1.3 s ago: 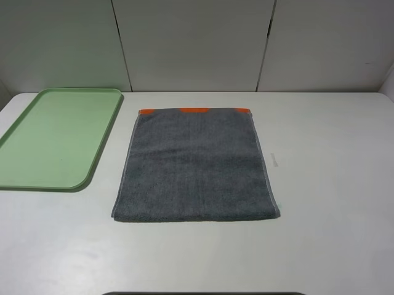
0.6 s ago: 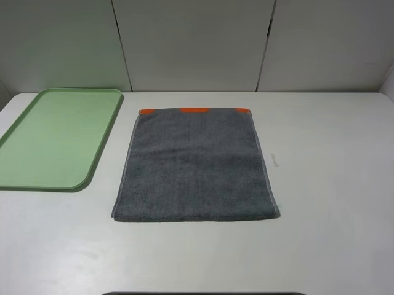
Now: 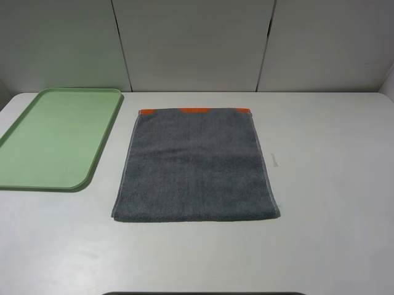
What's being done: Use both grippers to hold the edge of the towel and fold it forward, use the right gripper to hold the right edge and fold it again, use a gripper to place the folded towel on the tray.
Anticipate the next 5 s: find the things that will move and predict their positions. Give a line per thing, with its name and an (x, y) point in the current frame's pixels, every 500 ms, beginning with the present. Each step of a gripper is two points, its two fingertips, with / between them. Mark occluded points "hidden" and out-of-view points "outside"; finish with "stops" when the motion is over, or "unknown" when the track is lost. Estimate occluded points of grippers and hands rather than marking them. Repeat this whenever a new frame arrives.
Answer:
left gripper: outside outside outside outside outside (4, 232)/(0, 175) (48, 220)/(56, 167) (74, 221)/(86, 174) (95, 226)/(110, 182) (107, 229)/(123, 187) (116, 225)/(131, 186)
right gripper: outside outside outside (387, 213)/(393, 166) (366, 186)/(393, 137) (341, 193)/(365, 144) (327, 188)/(339, 136) (314, 189)/(326, 142) (306, 190)/(318, 148) stops

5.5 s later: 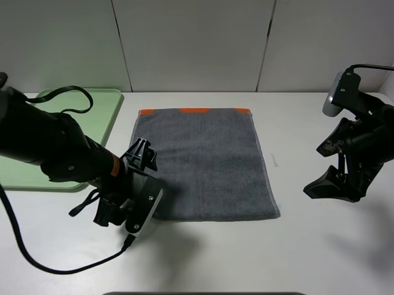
left gripper: (134, 221)/(147, 185) (136, 221)/(150, 186) (136, 221)/(150, 186) (136, 221)/(150, 186) (136, 221)/(150, 186) (136, 221)/(150, 186) (137, 221)/(150, 187) (137, 218)/(148, 191) (139, 209)/(143, 197) (140, 204)/(142, 200) (134, 198)/(136, 193)
right gripper: (303, 190)/(316, 149) (292, 193)/(303, 151) (264, 203)/(270, 151) (266, 220)/(271, 173) (266, 231)/(271, 190) (264, 222)/(271, 191) (261, 213)/(270, 192) (260, 209)/(269, 194) (263, 202)/(268, 194) (266, 198)/(269, 193) (266, 190)/(269, 185)

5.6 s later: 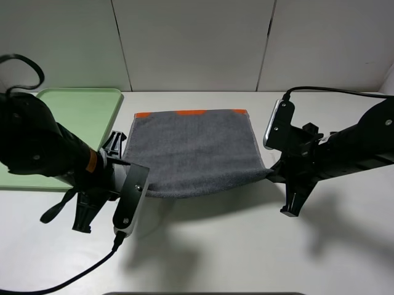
gray towel with orange trim: (193, 154) (192, 154) (194, 157) (190, 155) (173, 148) (172, 147) (173, 148) (174, 148) (176, 150) (177, 154) (177, 154)
left gripper: (125, 186)/(126, 182) (114, 175)/(115, 171) (109, 174)/(110, 169) (107, 163)/(107, 158) (92, 135)/(91, 130) (100, 129)/(99, 124) (110, 128)/(109, 123) (115, 129)/(114, 124) (106, 138)/(115, 130) (96, 147)/(116, 136) (98, 145)/(119, 134)
right gripper: (266, 176)/(268, 171) (271, 171)/(274, 165) (279, 172)/(282, 166) (273, 148)/(276, 142) (250, 126)/(253, 122) (241, 120)/(243, 116) (237, 122)/(239, 117) (235, 123)/(238, 118) (231, 129)/(235, 118) (226, 128)/(230, 117) (225, 124)/(229, 112)

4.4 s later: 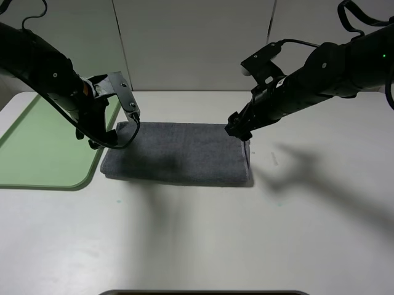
left gripper: (95, 147)/(116, 136) (97, 146)/(118, 135) (100, 143)/(121, 133) (100, 143)/(121, 133) (100, 143)/(121, 133) (101, 139)/(122, 130) (101, 134)/(122, 125) (101, 134)/(122, 125) stops
right gripper: (226, 129)/(230, 119) (225, 125)/(229, 114) (224, 122)/(228, 109) (229, 123)/(234, 103) (243, 130)/(250, 101) (292, 166)/(313, 129) (344, 211)/(377, 174) (383, 229)/(393, 206) outside outside outside

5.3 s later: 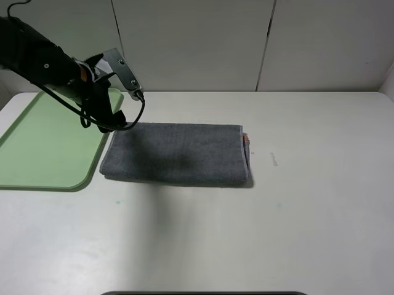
gray towel with orange trim: (177, 154) (177, 154) (177, 154) (177, 154) (177, 154) (173, 154) (169, 153) (167, 149) (172, 145) (181, 148) (186, 151)
left gripper: (105, 132)/(125, 122) (122, 126)/(127, 112) (133, 133)/(122, 126) (146, 148)/(121, 142) (140, 151)/(128, 148) (135, 149)/(128, 147) (130, 147)/(127, 145) (136, 136)/(133, 135) (153, 126)/(150, 125) (176, 133)/(173, 132) (186, 141)/(183, 140)

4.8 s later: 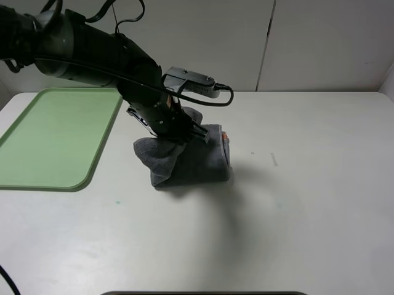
gray towel with orange trim: (185, 151) (187, 151) (191, 155) (191, 155) (191, 155) (192, 155) (195, 153) (195, 152) (191, 151) (169, 148) (135, 135)
left gripper: (185, 143)/(182, 141) (189, 139)/(185, 137) (199, 143)/(184, 139) (205, 133)/(189, 127) (186, 129)/(169, 125) (179, 148)/(159, 148) (187, 154)/(169, 156) (185, 152)/(179, 153) (179, 149)/(176, 148) (154, 140)/(151, 139) (122, 123)/(119, 122)

